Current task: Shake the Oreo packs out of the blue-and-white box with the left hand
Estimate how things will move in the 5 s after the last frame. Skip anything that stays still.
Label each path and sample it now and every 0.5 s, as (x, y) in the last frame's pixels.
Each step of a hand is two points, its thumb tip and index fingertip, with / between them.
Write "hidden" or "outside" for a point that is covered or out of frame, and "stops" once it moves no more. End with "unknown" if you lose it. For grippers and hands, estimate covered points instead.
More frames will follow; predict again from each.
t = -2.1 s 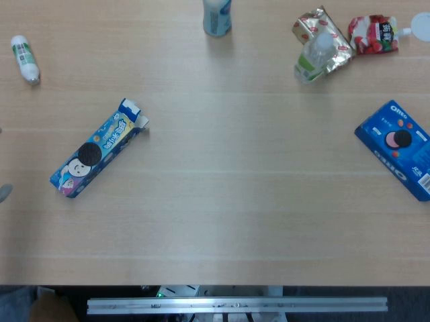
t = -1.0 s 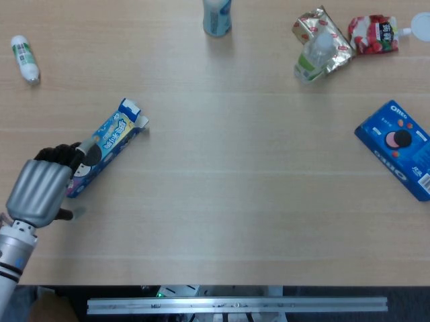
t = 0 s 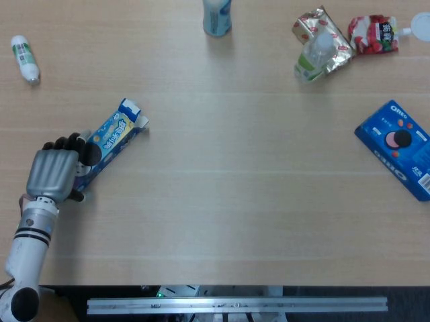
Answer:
long blue-and-white Oreo box: (98, 150) (99, 146) (99, 145) (108, 137) (125, 136) (137, 138) (133, 134) (102, 117) (123, 112) (154, 129) (170, 140)
small blue Oreo pack: hidden hidden hidden hidden hidden (200, 145) (212, 142) (212, 142) (212, 142) (212, 142) (215, 133)
left robot hand: (84, 199)/(89, 133) (63, 182)/(67, 116) (59, 177)/(61, 137) (61, 164)/(67, 130) (76, 152)/(87, 122) (92, 147)/(107, 119) (90, 144)/(107, 117) (85, 145)/(110, 117) (100, 143)/(127, 114) (121, 162)/(148, 123) (136, 165)/(153, 125)

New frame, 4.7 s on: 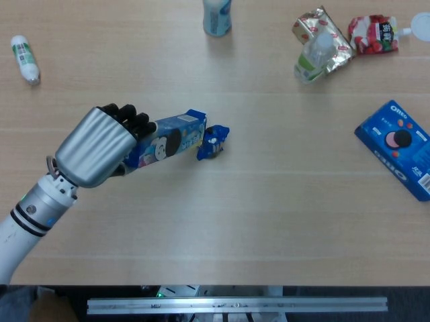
long blue-and-white Oreo box: (165, 140) (174, 140) (182, 142) (185, 146) (163, 145) (130, 130) (127, 120) (129, 121) (125, 100) (112, 80) (113, 83)
small blue Oreo pack: (213, 142) (216, 127) (218, 117) stops
small blue Oreo pack: hidden hidden hidden hidden hidden hidden hidden hidden (157, 99) (156, 83) (145, 72)
left robot hand: (131, 168)/(155, 126) (140, 163)/(152, 124) (145, 158)/(148, 122) (144, 156)/(143, 121) (130, 154)/(130, 120) (109, 143)/(112, 110) (105, 138)/(112, 105) (103, 143)/(115, 110) (99, 125)/(103, 92) (86, 107)/(86, 74) (87, 111)/(85, 76)

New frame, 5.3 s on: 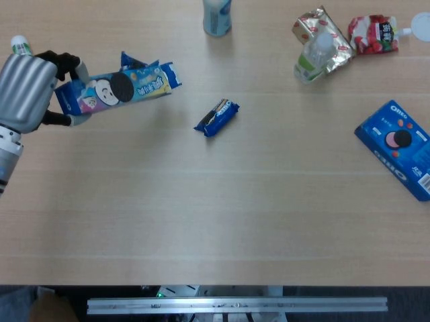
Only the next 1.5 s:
long blue-and-white Oreo box: (116, 89) (138, 124) (138, 137) (142, 154)
small blue Oreo pack: (136, 68) (126, 67) stops
left robot hand: (89, 116)/(87, 80) (106, 144)/(107, 112) (109, 155)/(108, 124) (107, 164)/(112, 112)

